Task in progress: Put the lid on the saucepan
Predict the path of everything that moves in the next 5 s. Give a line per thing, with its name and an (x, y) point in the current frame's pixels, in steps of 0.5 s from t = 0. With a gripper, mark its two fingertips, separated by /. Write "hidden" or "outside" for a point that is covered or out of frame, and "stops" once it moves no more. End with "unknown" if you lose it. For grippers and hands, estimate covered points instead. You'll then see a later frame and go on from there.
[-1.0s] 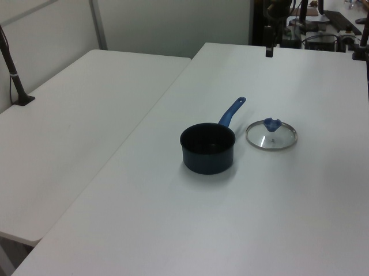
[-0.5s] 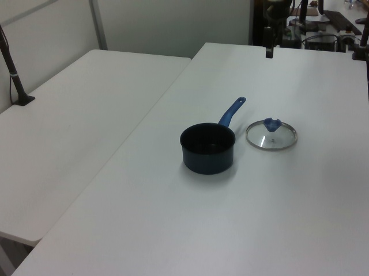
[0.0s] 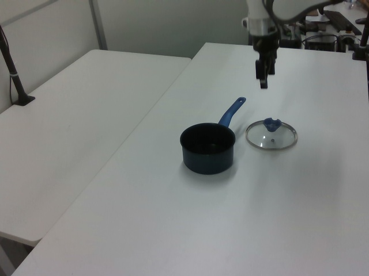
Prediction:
glass lid with blue knob: (272, 134) (272, 134) (273, 134) (273, 133) (272, 108) (246, 102) (225, 126) (219, 126) (211, 134) (206, 135) (206, 137)
gripper: (272, 74)/(265, 87) (275, 111)/(271, 126) (275, 120)/(272, 134) (274, 123)/(272, 133) (274, 94)/(270, 103) (250, 91)/(243, 99) (229, 114)/(220, 123) (225, 114)/(214, 122) (217, 122)/(205, 130) (212, 124)/(200, 131) (215, 122)/(196, 133)

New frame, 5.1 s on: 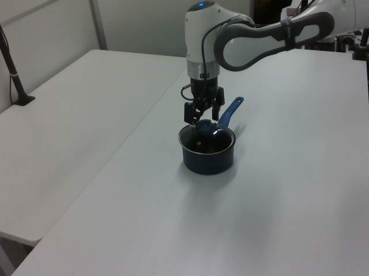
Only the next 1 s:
gripper: (215, 121)/(196, 133) (234, 88)/(221, 100) (268, 61)/(258, 74)

